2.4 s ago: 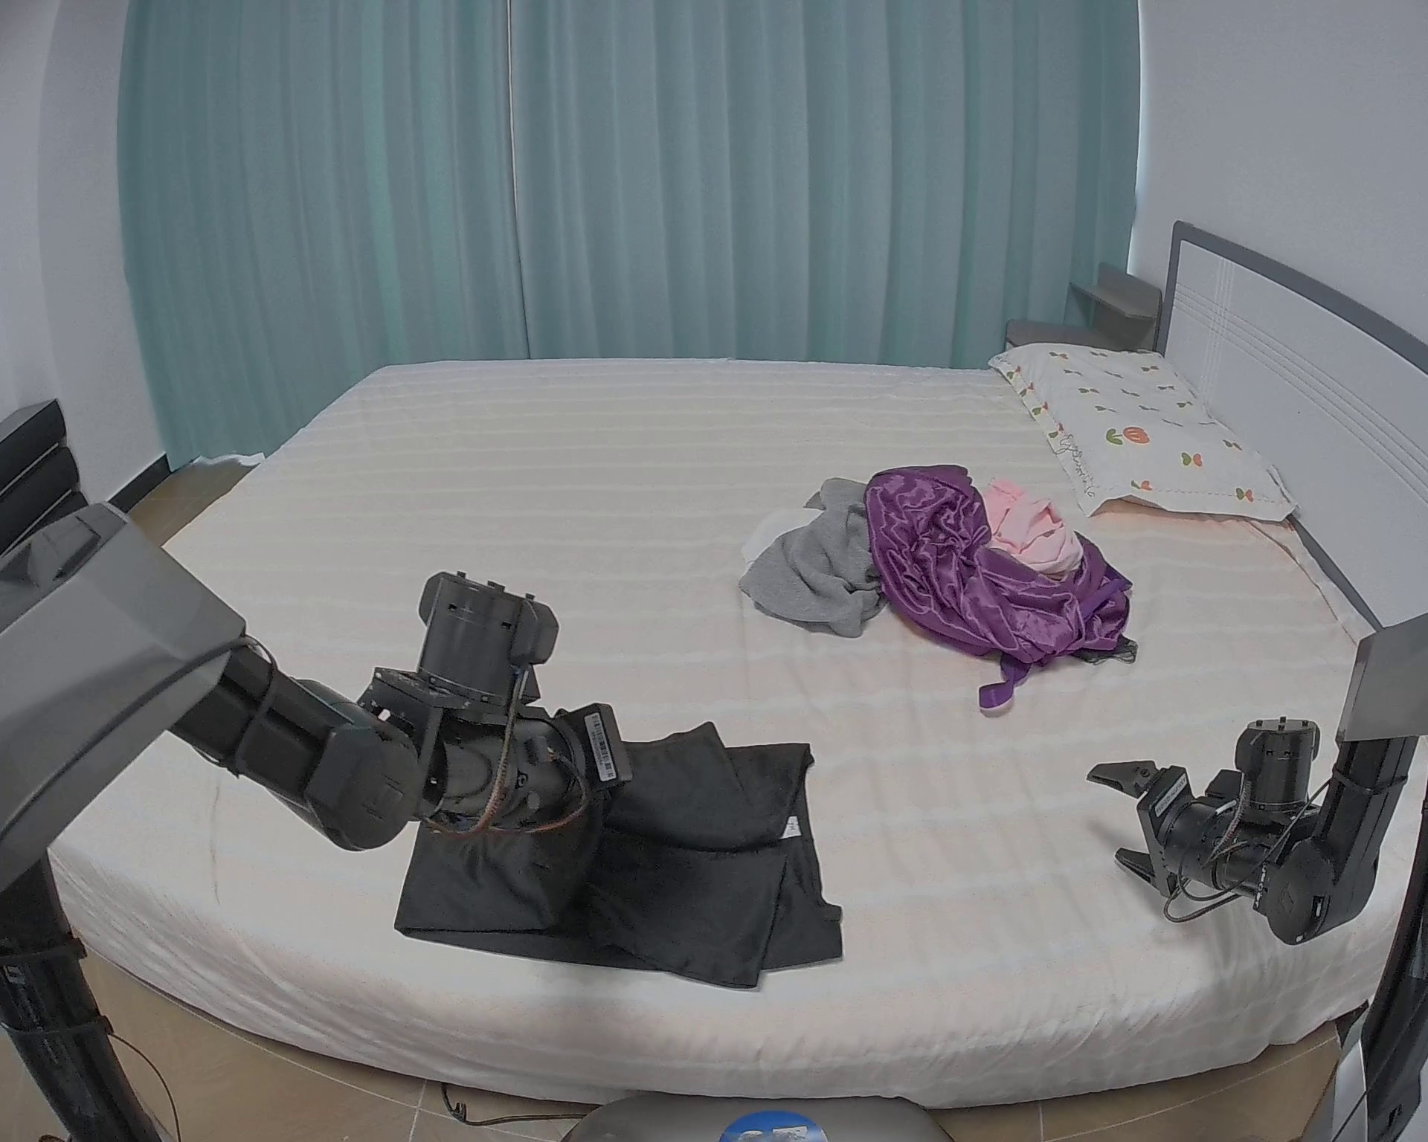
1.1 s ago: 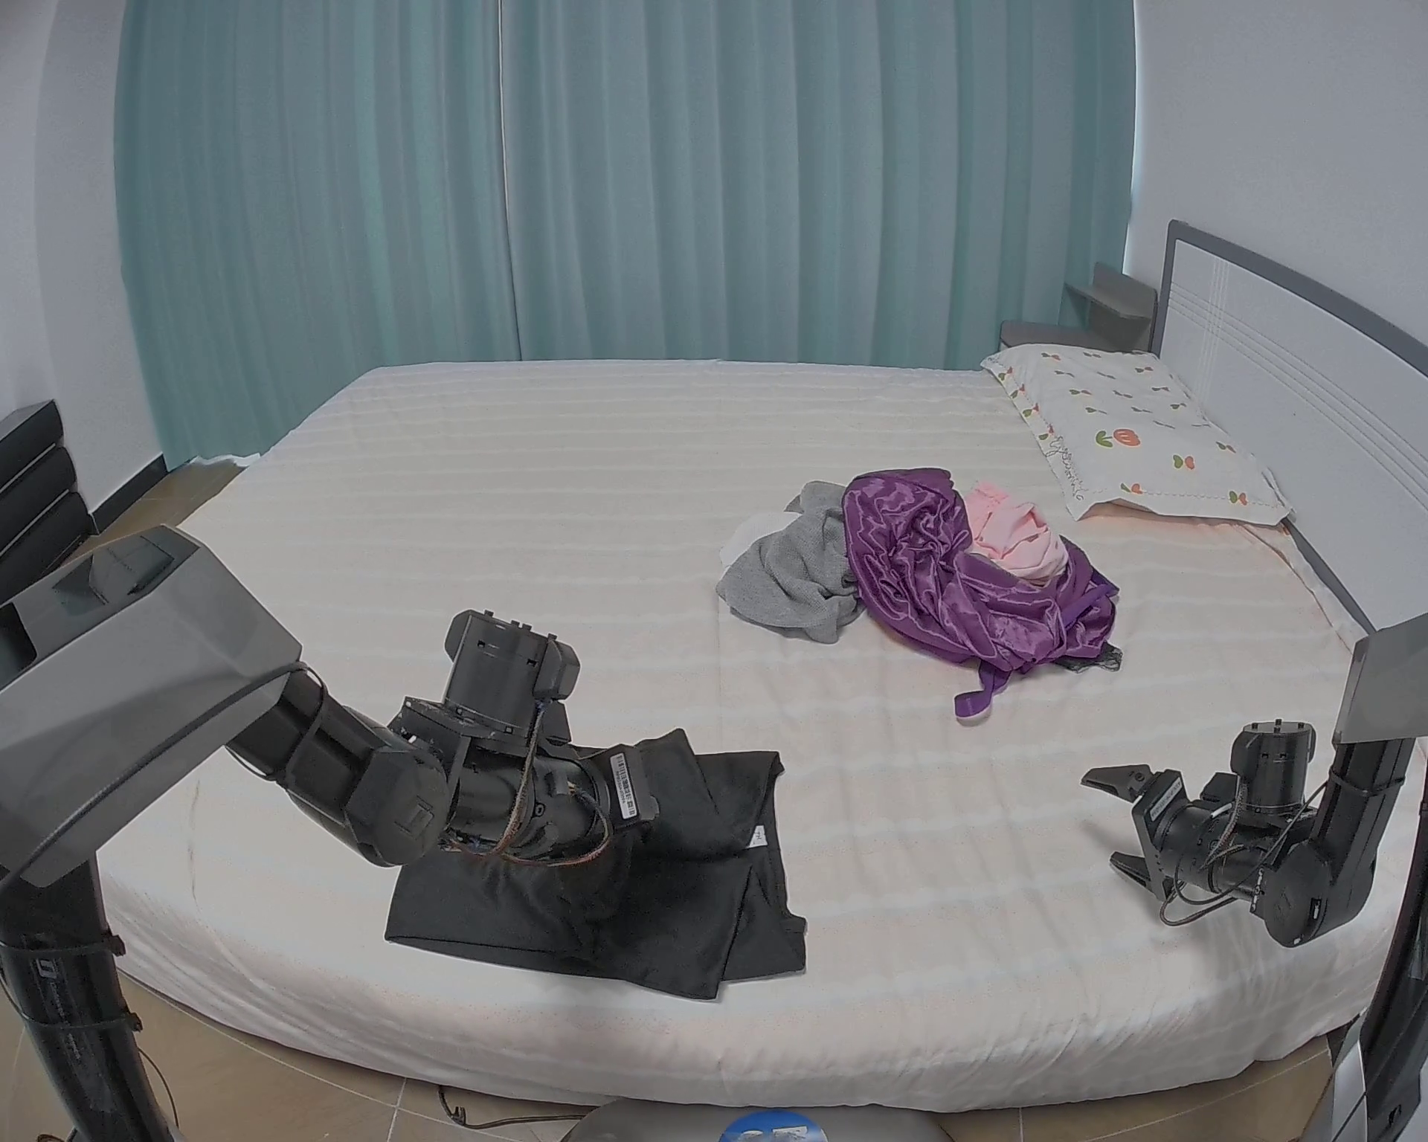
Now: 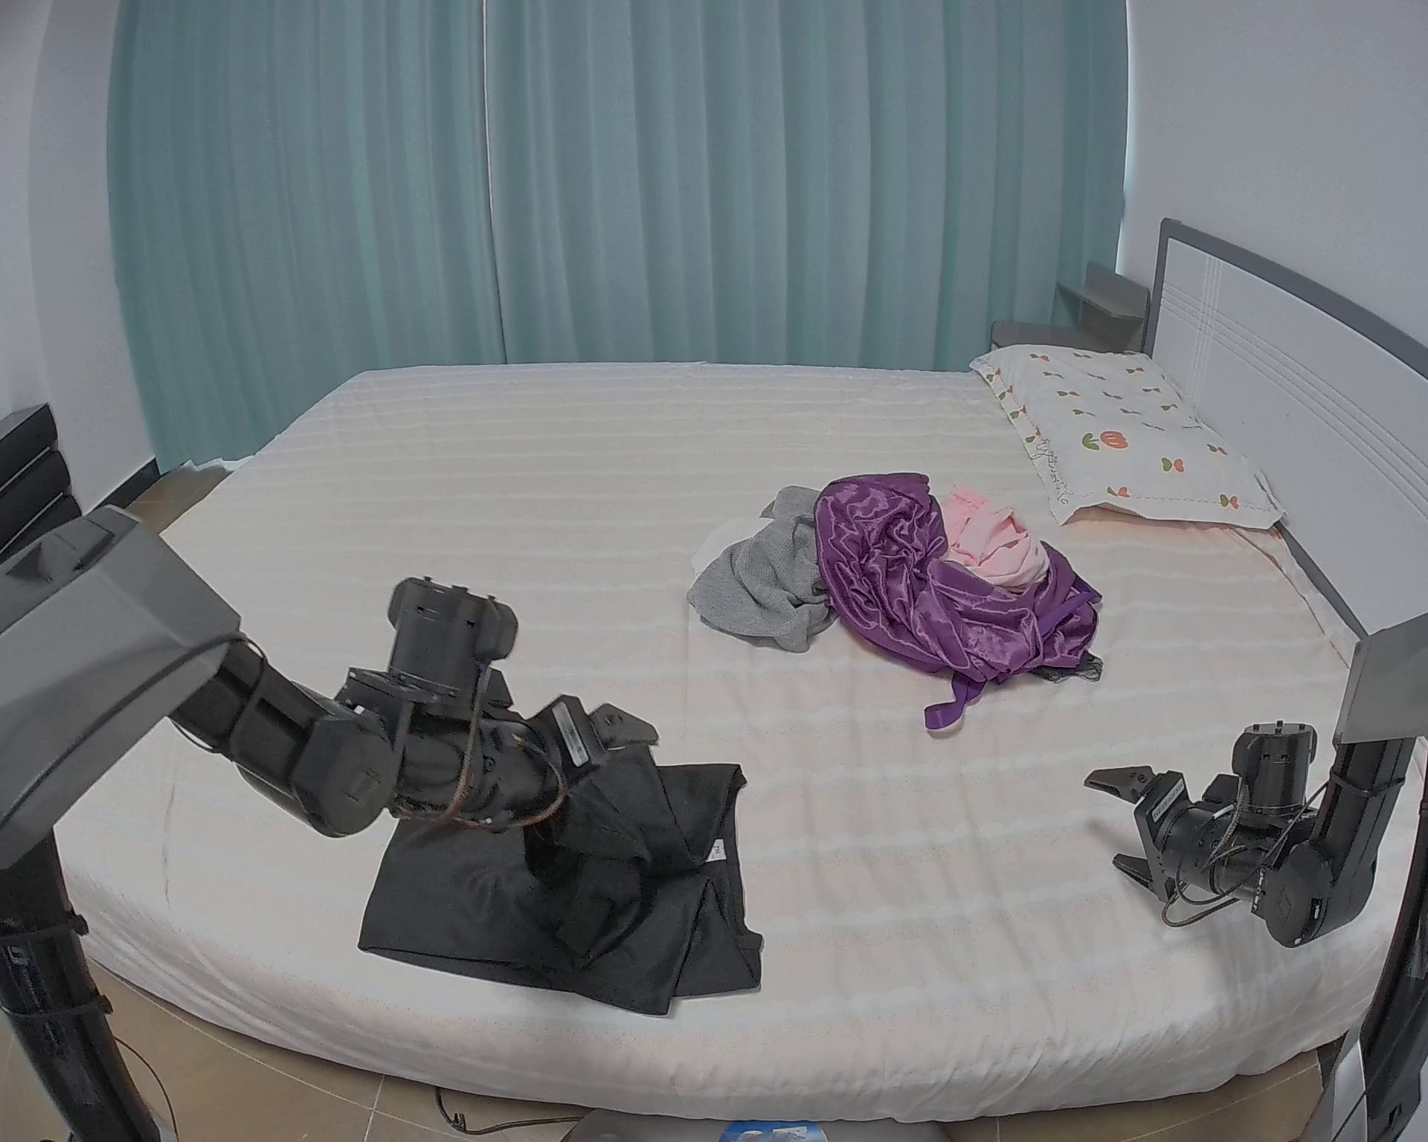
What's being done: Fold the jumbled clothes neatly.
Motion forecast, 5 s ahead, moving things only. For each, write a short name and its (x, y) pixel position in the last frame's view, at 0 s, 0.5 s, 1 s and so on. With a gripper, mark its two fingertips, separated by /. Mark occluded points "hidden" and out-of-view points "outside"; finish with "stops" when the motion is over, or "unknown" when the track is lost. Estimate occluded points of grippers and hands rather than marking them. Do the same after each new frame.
black trousers: (564, 879) (564, 879) (566, 879) (591, 879) (692, 879) (792, 879) (799, 882) (805, 885) (812, 888) (812, 888) (833, 888)
robot's left gripper: (563, 796)/(652, 736) (510, 796)/(585, 722) (527, 807)/(600, 727) (455, 830)/(502, 740) (420, 863)/(457, 773) (421, 876)/(458, 785) stops
robot's right gripper: (1091, 782)/(1118, 858) (1086, 785)/(1114, 862) (1085, 788)/(1113, 864) (1070, 800)/(1101, 874) (1043, 813)/(1077, 883) (967, 823)/(1014, 887) (761, 821)/(849, 879) (750, 801)/(831, 860) (820, 770)/(887, 832) (946, 759)/(1007, 820) (902, 745)/(970, 806)

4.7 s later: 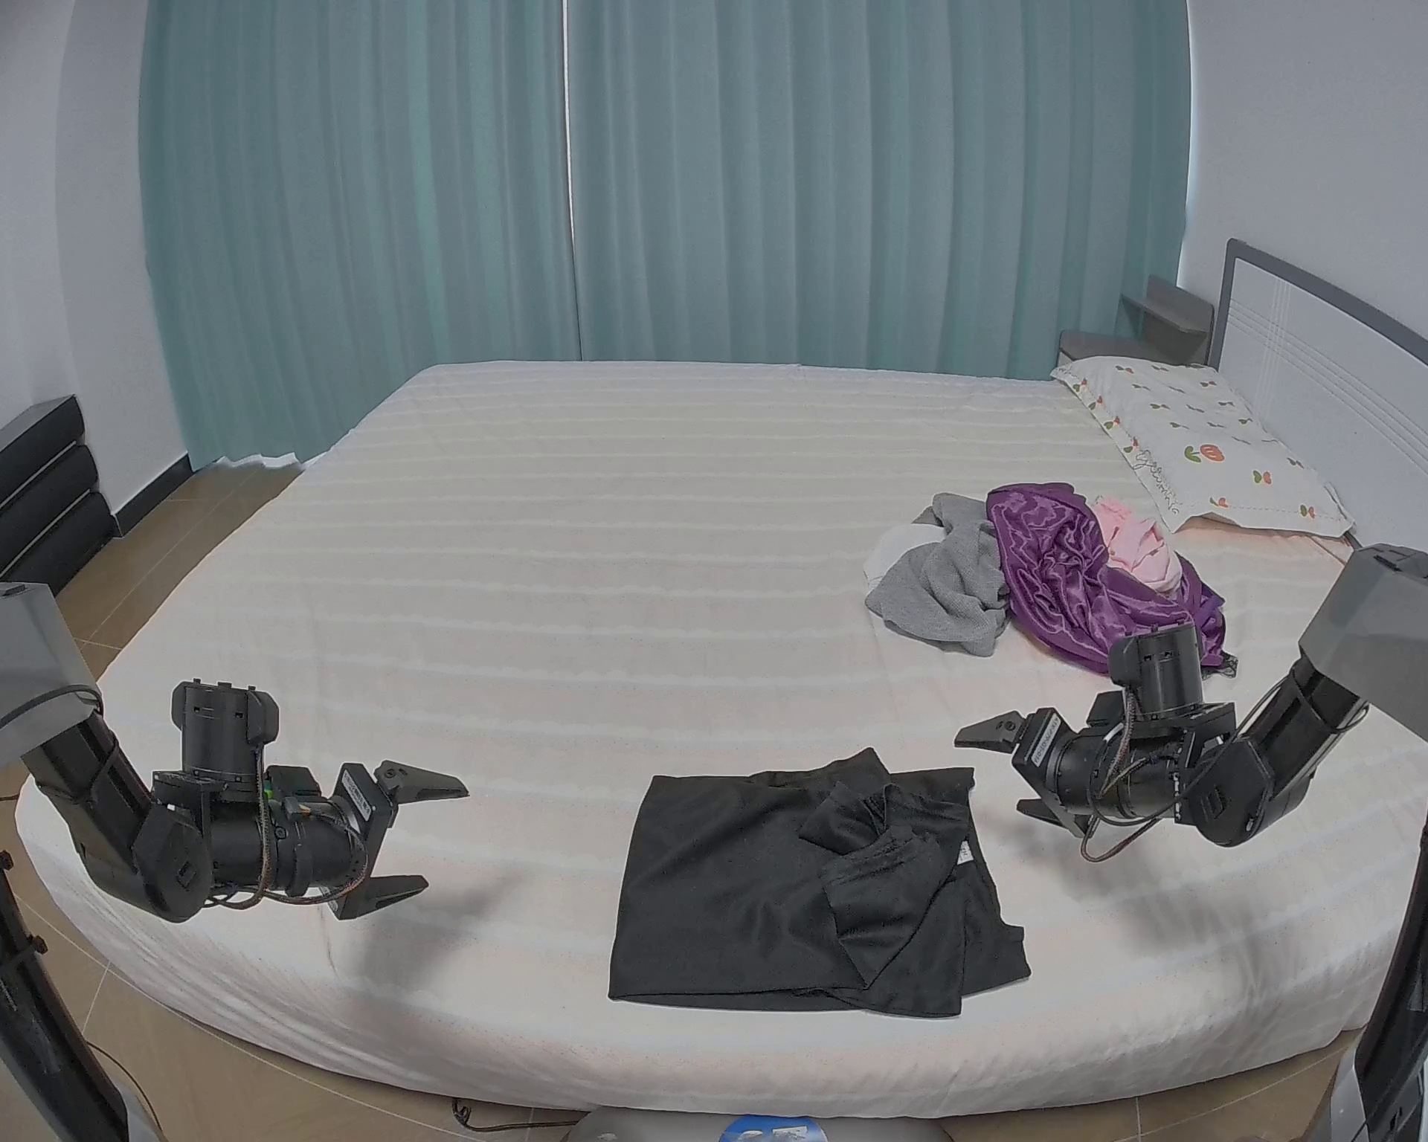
black trousers: (812, 888) (847, 888) (882, 889) (917, 890) (924, 890) stops
robot's left gripper: (423, 878)/(461, 788) (422, 876)/(459, 785) (421, 874)/(458, 783) (421, 873)/(458, 781) (421, 873)/(458, 782) (421, 873)/(458, 782) (421, 873)/(458, 782) (421, 873)/(459, 783) (421, 873)/(459, 783) (422, 874)/(460, 783) (475, 850)/(529, 767)
robot's right gripper: (960, 743)/(1020, 806) (853, 762)/(927, 819) (800, 790)/(879, 840) (867, 830)/(946, 873) (978, 867)/(1057, 899) (1006, 834)/(1077, 879) (941, 774)/(1008, 831) (987, 746)/(1045, 801) (1028, 757)/(1081, 805) (1031, 811)/(1046, 823) (1062, 799)/(1064, 802)

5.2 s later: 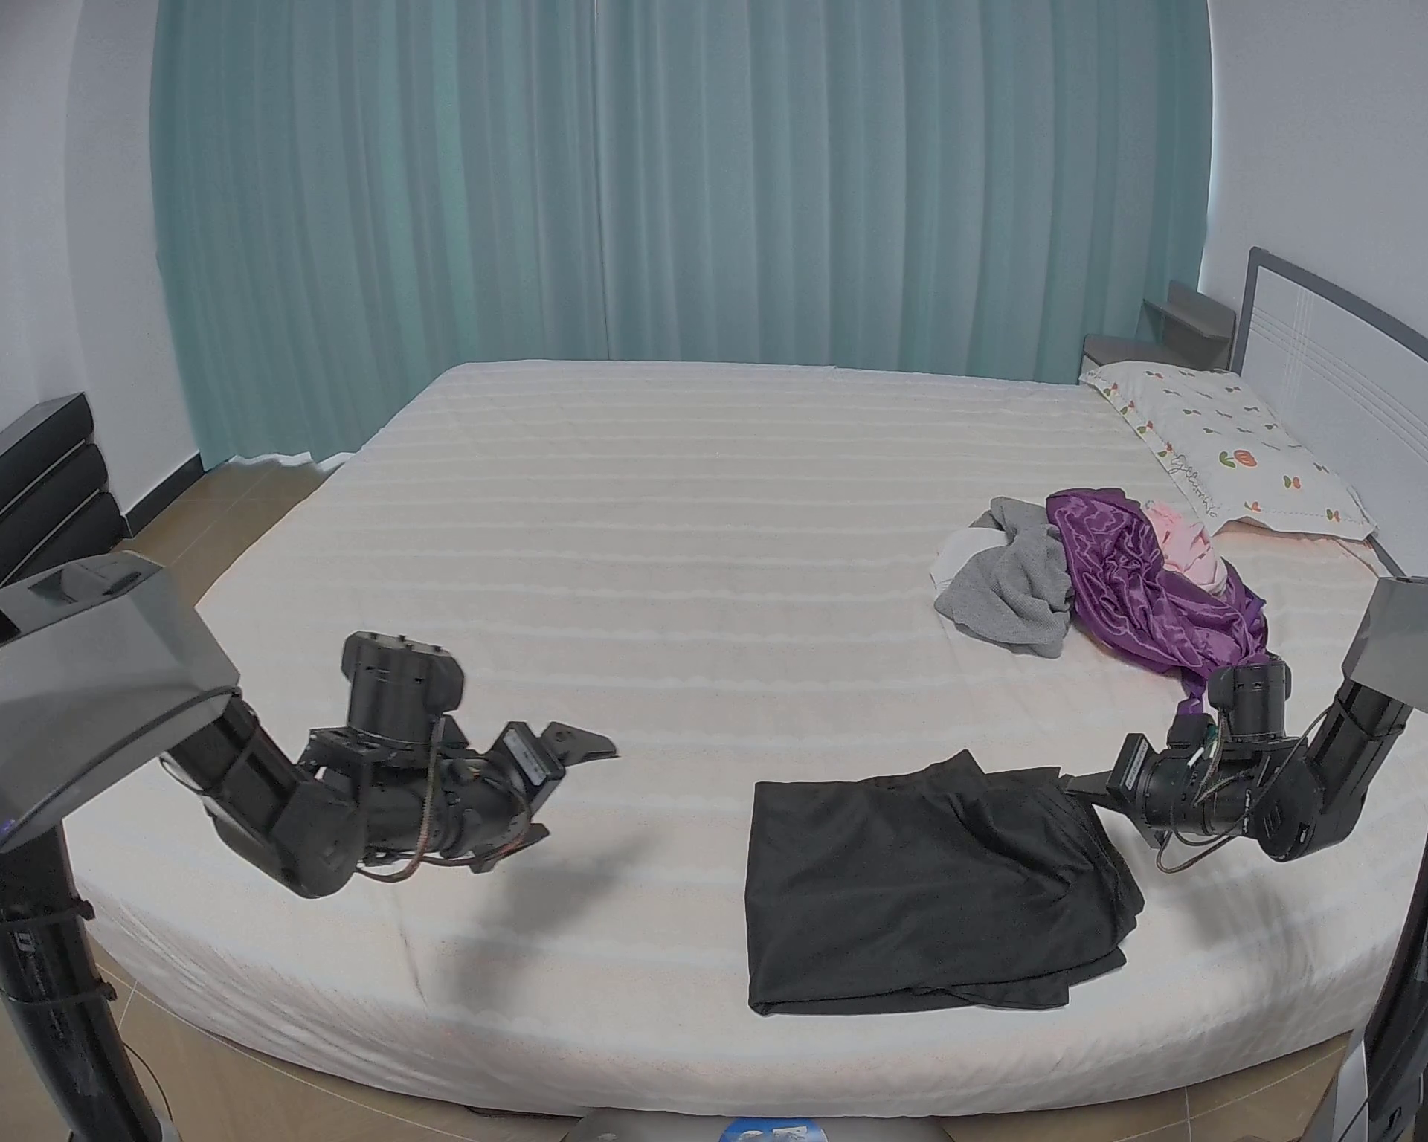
black trousers: (935, 888) (939, 887) (941, 886) (919, 890) (868, 896) (842, 905) (835, 912) (830, 912) stops
robot's left gripper: (536, 825)/(601, 745) (647, 813)/(727, 748) (645, 839)/(729, 786) (627, 861)/(711, 804) (629, 857)/(713, 799) (631, 835)/(715, 778) (647, 821)/(687, 796) (641, 809)/(646, 805) (624, 823)/(629, 819) stops
robot's right gripper: (1071, 788)/(1074, 791) (1115, 777)/(1117, 780) (1125, 796)/(1129, 801) (1103, 770)/(1143, 826) (1094, 773)/(1134, 830) (1080, 771)/(1120, 830) (1061, 778)/(1103, 835) (986, 769)/(1033, 825) (940, 769)/(991, 820) (942, 787)/(977, 821) (983, 785)/(986, 788)

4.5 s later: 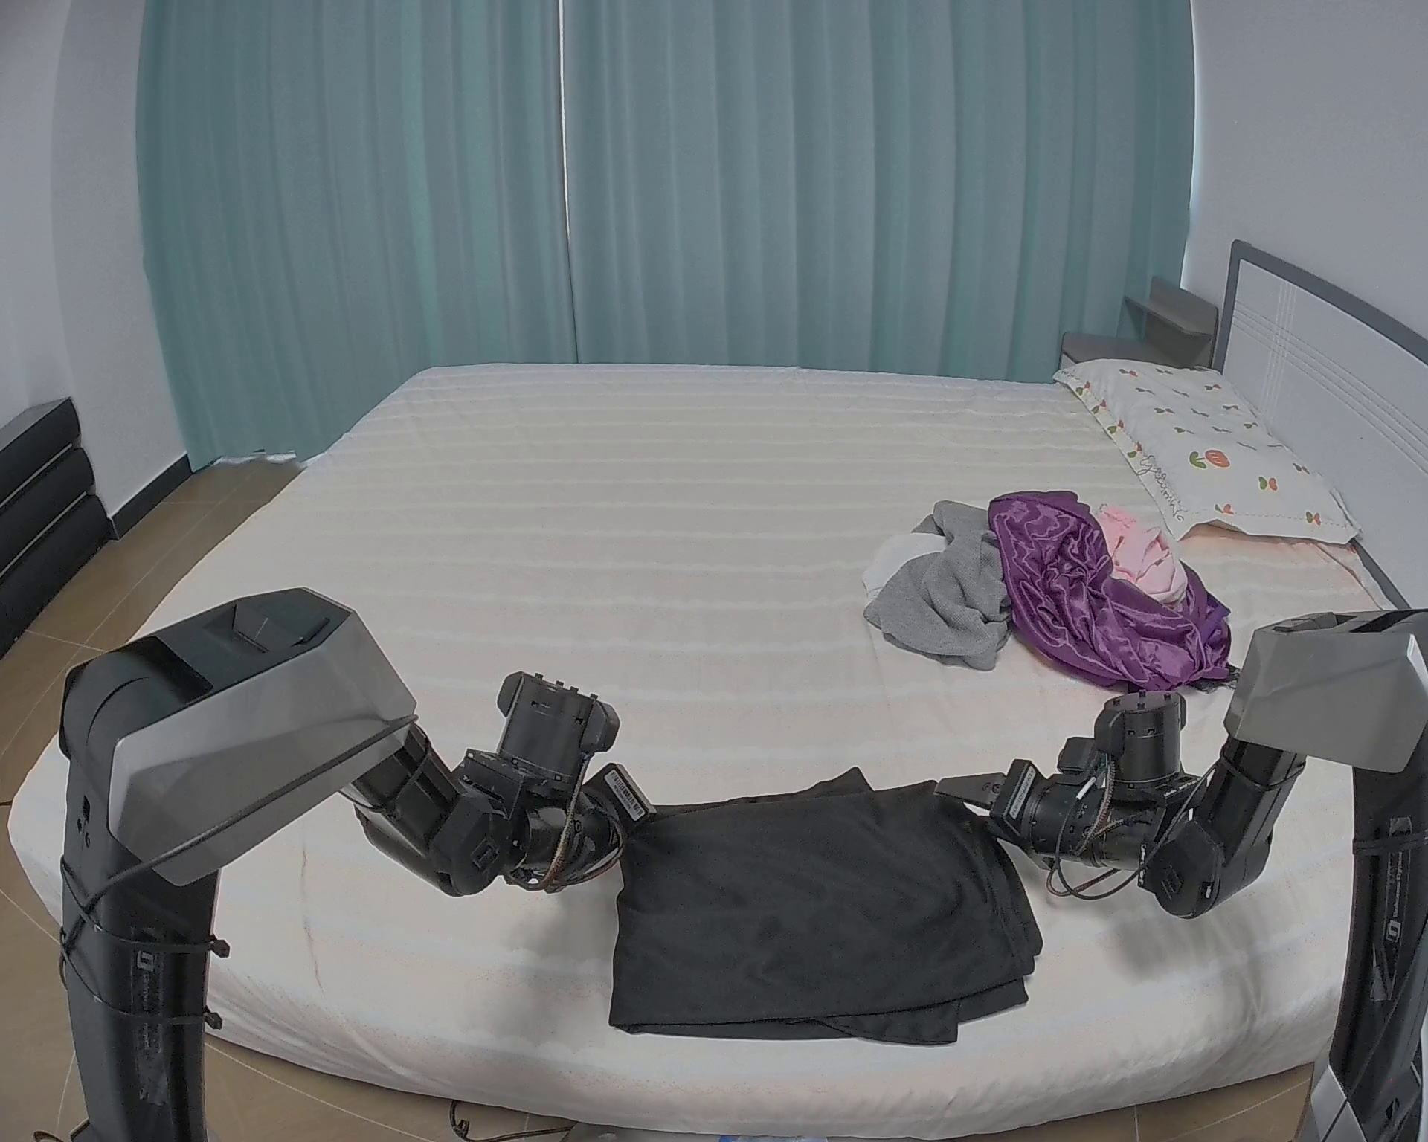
black trousers: (821, 912) (821, 910) (821, 912) (821, 912) (821, 912) (816, 883) stops
robot's left gripper: (620, 824)/(625, 821) (619, 824)/(624, 820) (619, 824)/(624, 820) (580, 855)/(657, 789) (562, 890)/(640, 819) (560, 899)/(639, 829) (557, 903)/(638, 835) (557, 919)/(644, 862) (555, 920)/(641, 862) (548, 902)/(627, 837) (542, 898)/(620, 832)
robot's right gripper: (942, 787)/(977, 821) (983, 785)/(986, 788) (990, 789)/(992, 792) (971, 781)/(1017, 832) (987, 874)/(1038, 904) (977, 899)/(1031, 921) (1008, 910)/(1012, 912) (1028, 924)/(1031, 925) (996, 896)/(1049, 916) (970, 789)/(1018, 834) (952, 741)/(994, 798)

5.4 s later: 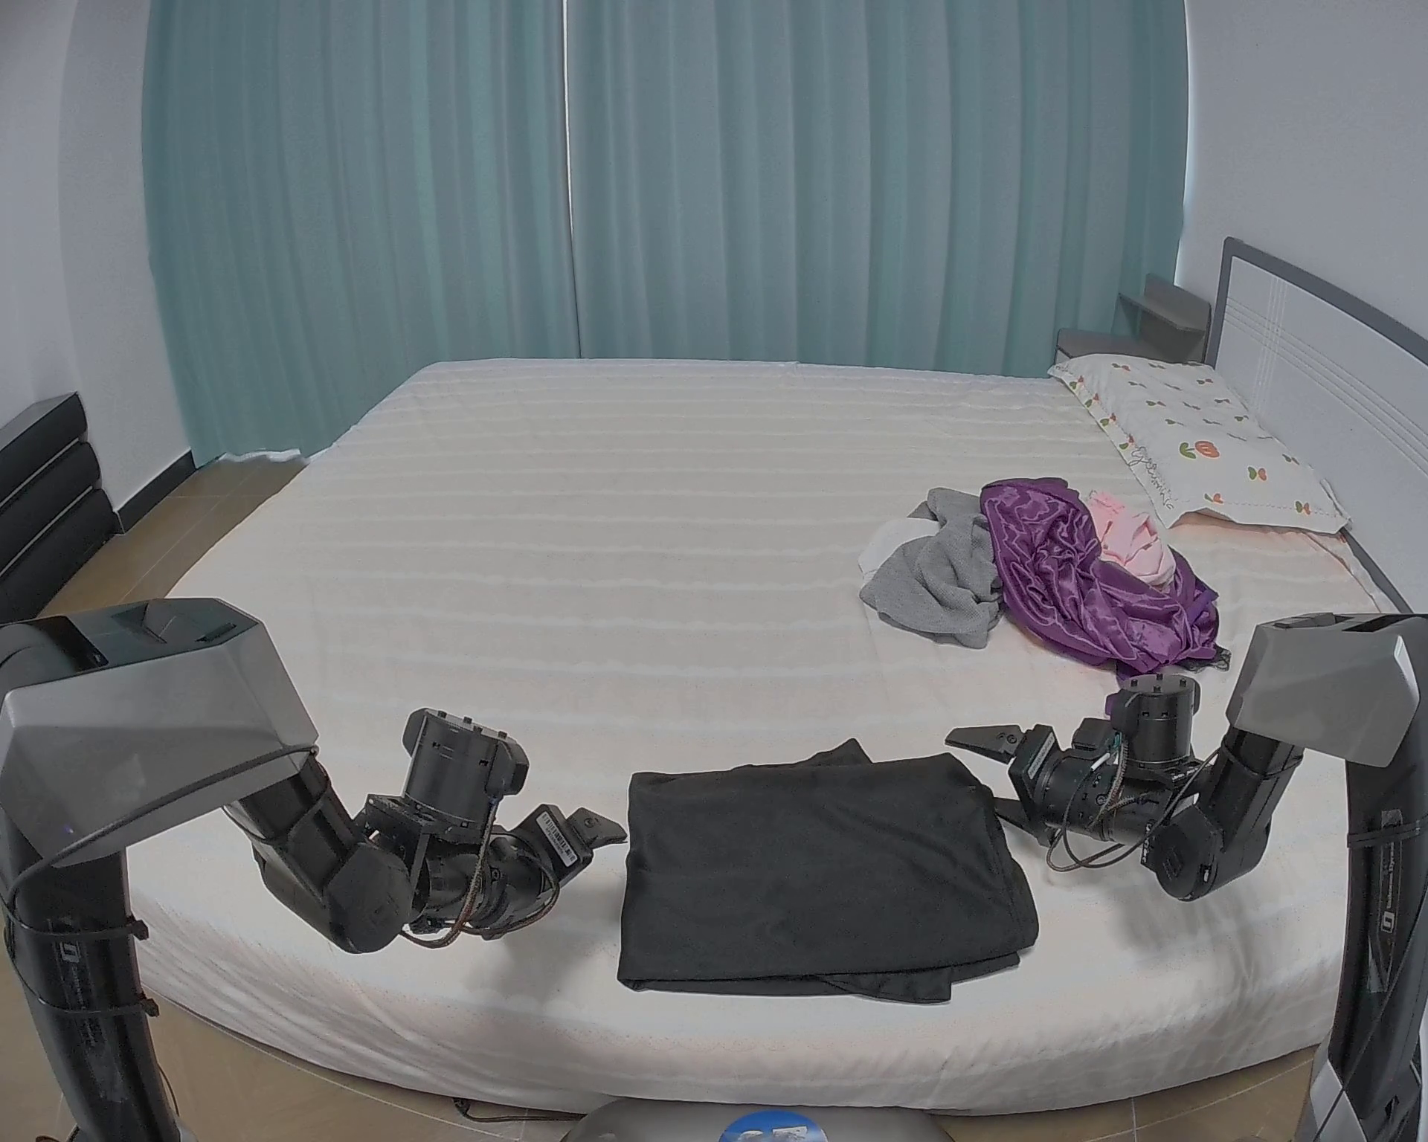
robot's left gripper: (541, 898)/(619, 833) (541, 898)/(619, 834) (548, 882)/(625, 816) (608, 793)/(685, 734) (634, 793)/(699, 747) (648, 758)/(653, 754) (646, 759)/(652, 755) (605, 800)/(675, 737) (584, 835)/(656, 769) stops
robot's right gripper: (951, 739)/(984, 801) (981, 755)/(983, 759) (991, 751)/(993, 755) (997, 750)/(999, 754) (998, 754)/(1000, 758) (997, 753)/(998, 756) (994, 762)/(997, 765) (979, 732)/(1018, 789) (997, 742)/(1028, 806) (1000, 779)/(1040, 834) (993, 816)/(1042, 859)

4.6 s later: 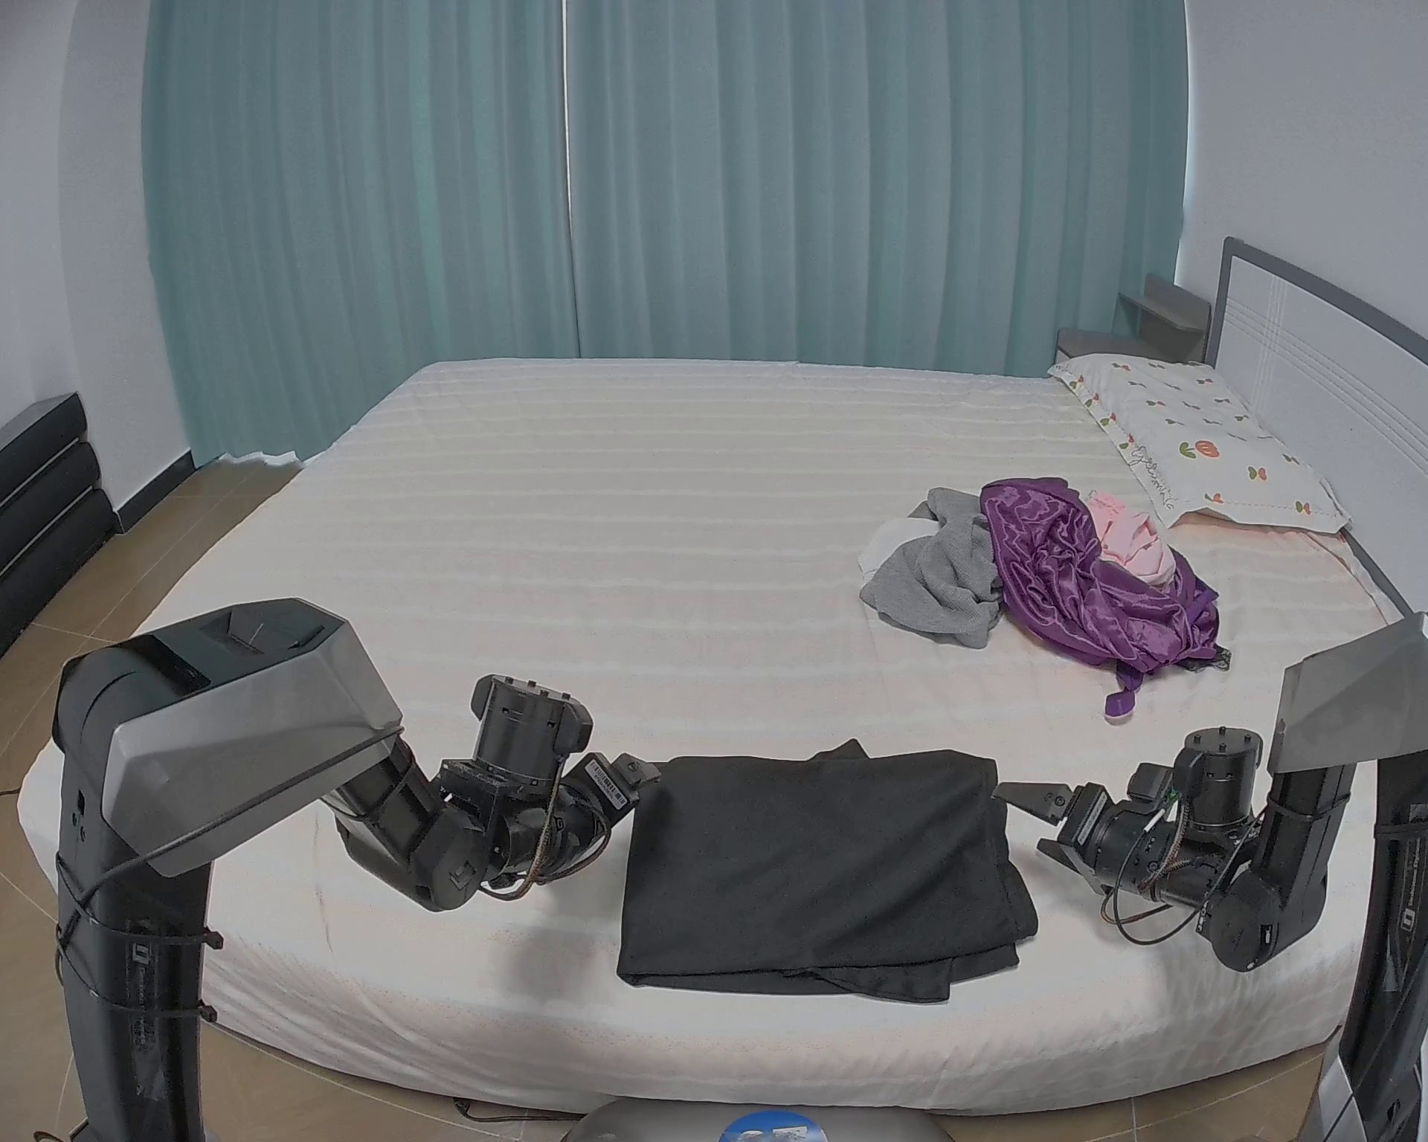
black trousers: (821, 872) (821, 872) (817, 834) (817, 830) (817, 830) (819, 830) (817, 829) (801, 830) (788, 835) stops
robot's left gripper: (578, 839)/(651, 773) (577, 839)/(650, 773) (577, 839)/(650, 773) (577, 838)/(650, 772) (577, 838)/(650, 771) (577, 838)/(650, 772) (579, 829)/(651, 762) (588, 810)/(660, 743) (593, 811)/(671, 757) (624, 802)/(640, 792) (625, 807)/(631, 803)
robot's right gripper: (999, 791)/(1041, 843) (993, 818)/(1042, 861) (989, 831)/(1040, 871) (977, 844)/(1030, 881) (1003, 870)/(1006, 873) (1010, 879)/(1014, 880) (1004, 820)/(1057, 857) (1022, 782)/(1066, 830) (1017, 786)/(1059, 837) stops

